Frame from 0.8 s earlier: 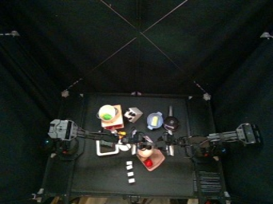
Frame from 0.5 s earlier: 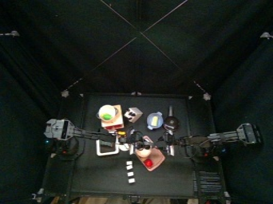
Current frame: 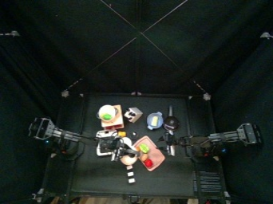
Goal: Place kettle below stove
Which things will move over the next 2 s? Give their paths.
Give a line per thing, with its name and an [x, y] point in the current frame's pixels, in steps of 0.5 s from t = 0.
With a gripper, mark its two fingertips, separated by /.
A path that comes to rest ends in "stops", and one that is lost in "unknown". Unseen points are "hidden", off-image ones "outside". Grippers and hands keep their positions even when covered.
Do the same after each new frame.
white kettle with black handle: [129, 157] [111, 167] [113, 165] [115, 164] [116, 163]
robot's left gripper: [131, 151]/[129, 158] [117, 158]/[114, 165] [117, 157]/[114, 166] [115, 156]/[112, 166] [116, 155]/[112, 164]

